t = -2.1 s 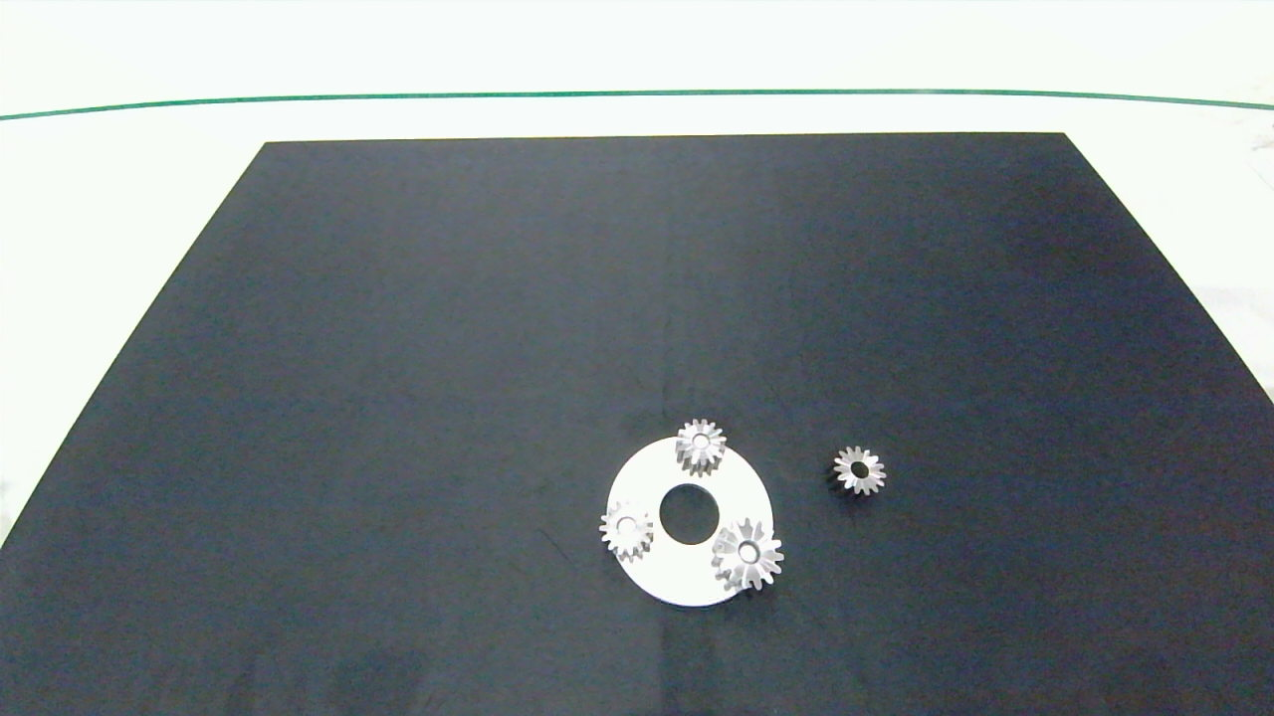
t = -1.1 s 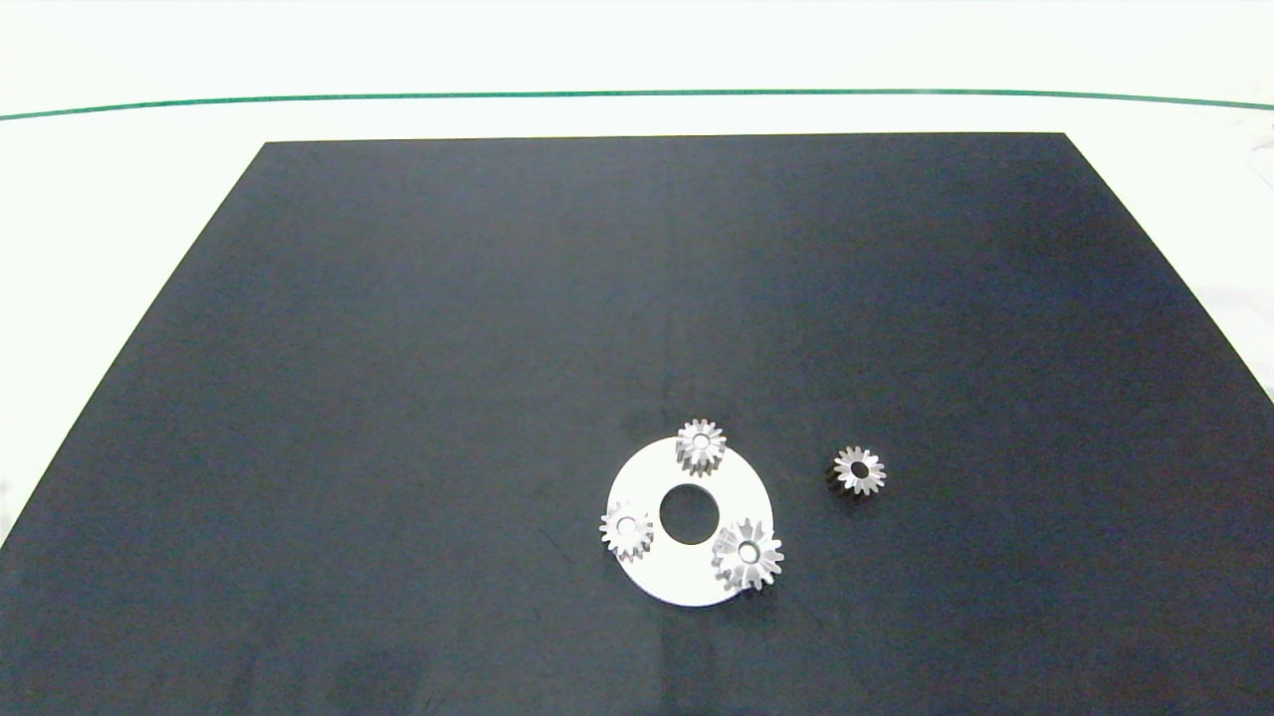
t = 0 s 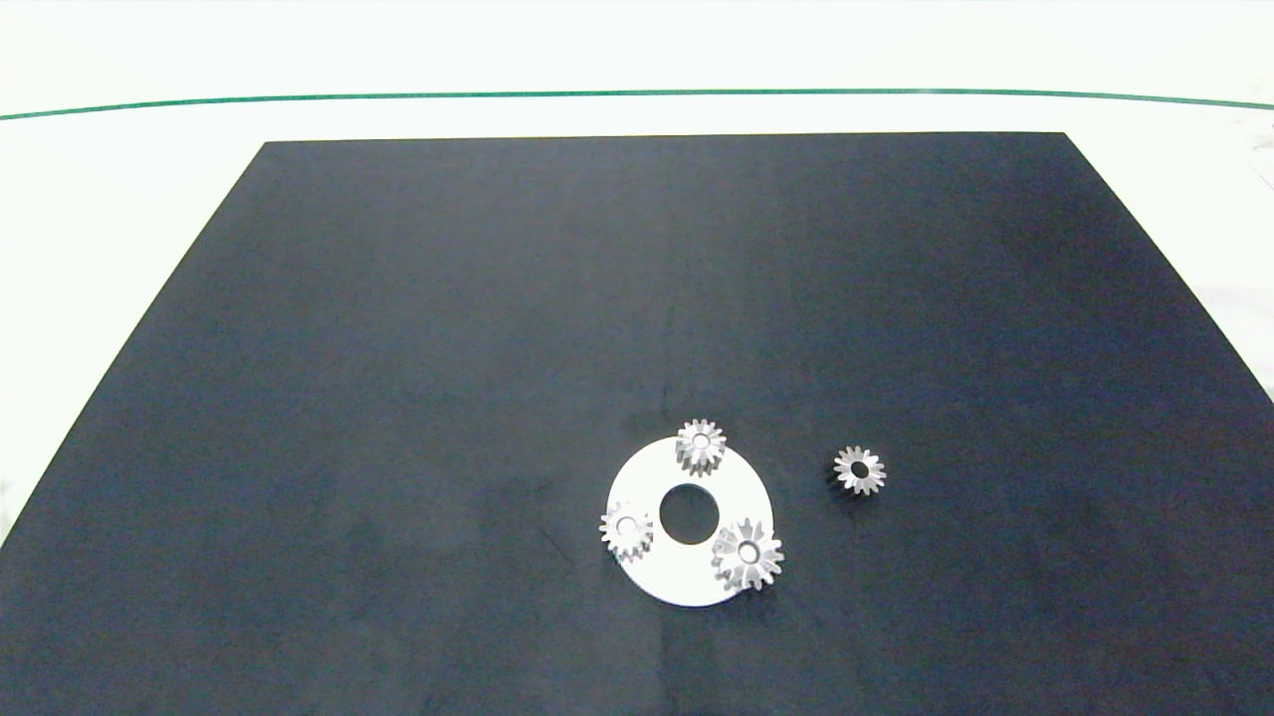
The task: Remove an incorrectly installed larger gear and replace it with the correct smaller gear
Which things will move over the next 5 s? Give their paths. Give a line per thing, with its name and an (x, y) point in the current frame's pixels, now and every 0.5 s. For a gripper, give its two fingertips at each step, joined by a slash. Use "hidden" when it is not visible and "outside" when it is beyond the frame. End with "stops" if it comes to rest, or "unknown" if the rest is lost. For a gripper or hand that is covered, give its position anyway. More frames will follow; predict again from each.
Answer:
larger silver gear: (746, 555) (746, 555) (746, 555) (746, 555) (746, 555) (746, 555) (746, 555) (746, 555) (749, 552) (757, 544) (823, 574)
robot's right gripper: outside (1134, 479)/(1253, 421) (866, 548)/(949, 438) (772, 585)/(841, 462) (737, 608)/(796, 496) (720, 597)/(769, 507) (728, 586)/(767, 515) (725, 573)/(753, 521) (733, 569)/(751, 533) (733, 551)/(748, 521) (803, 578)/(818, 544)

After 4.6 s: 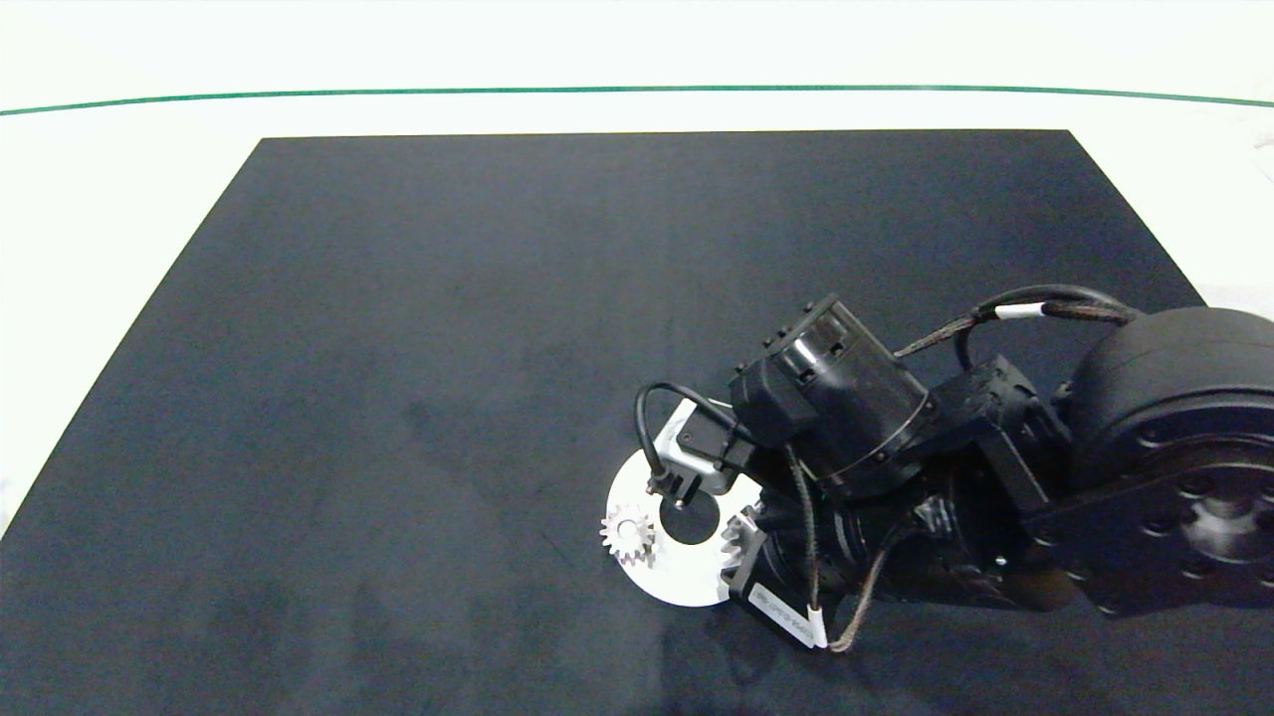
larger silver gear: (758, 543) (835, 583) (846, 646) (845, 653) stops
robot's right gripper: (738, 548)/(754, 518) (823, 597)/(837, 562) (828, 644)/(843, 610) (809, 713)/(863, 580) (813, 696)/(872, 564) (855, 506)/(948, 426) (853, 485)/(936, 411) (820, 483)/(897, 413) (828, 500)/(905, 439) (828, 486)/(903, 430) (829, 478)/(892, 432)

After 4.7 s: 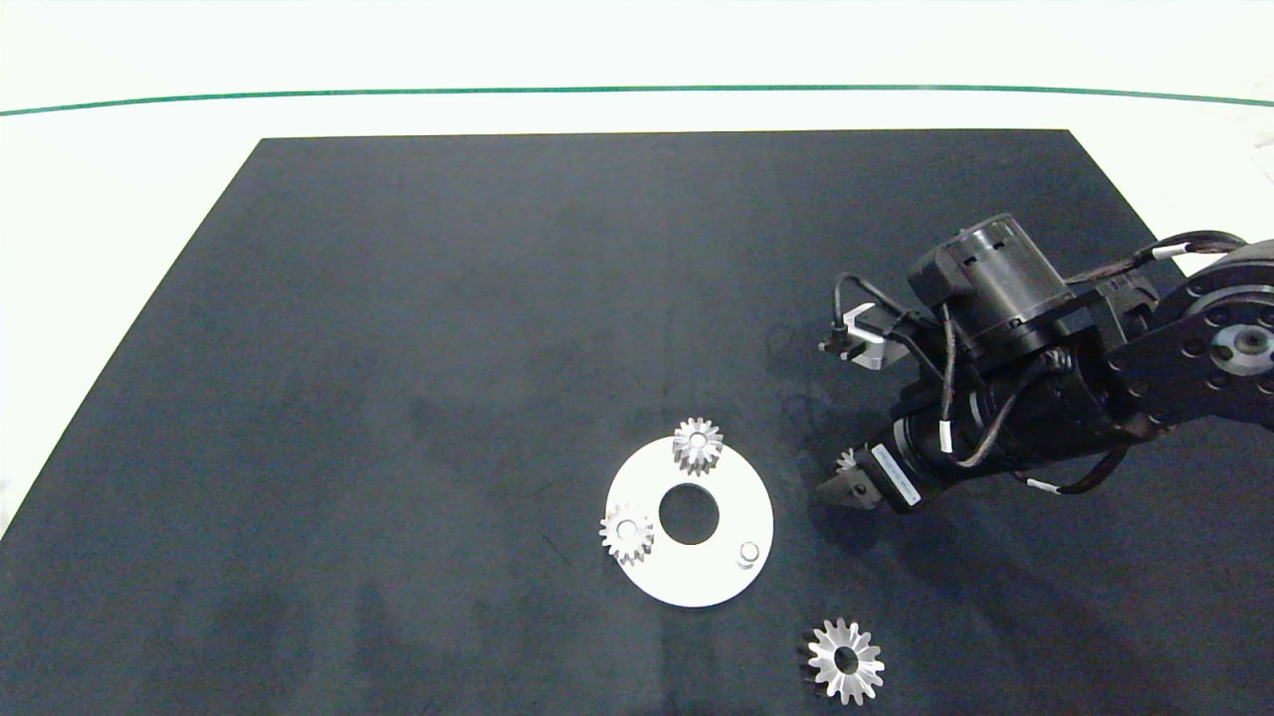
smaller silver gear: (858, 471) (858, 471) hidden hidden hidden (852, 485) (815, 495) (778, 505) (755, 516) (752, 529) (748, 541)
robot's right gripper: (829, 484)/(899, 432) (827, 480)/(883, 438) (826, 480)/(871, 446) (829, 482)/(861, 456) (843, 484)/(863, 466) (848, 476)/(865, 459) (788, 457)/(805, 438) (742, 481)/(758, 459) (747, 530)/(762, 505) (734, 546)/(748, 522) (731, 549)/(746, 524)

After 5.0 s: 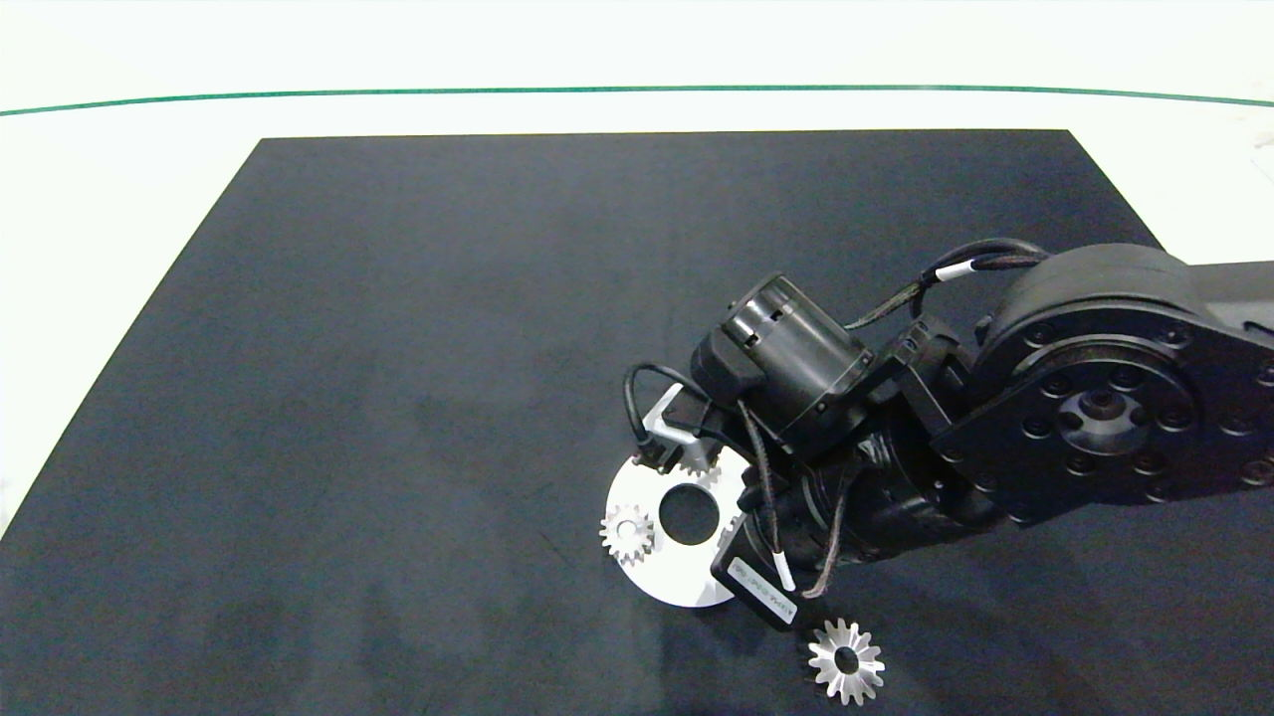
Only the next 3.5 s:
robot's right gripper: (731, 549)/(746, 524) (739, 545)/(753, 520) (724, 568)/(762, 502) (709, 593)/(772, 483) (748, 499)/(840, 408) (952, 377)/(1093, 325) outside outside

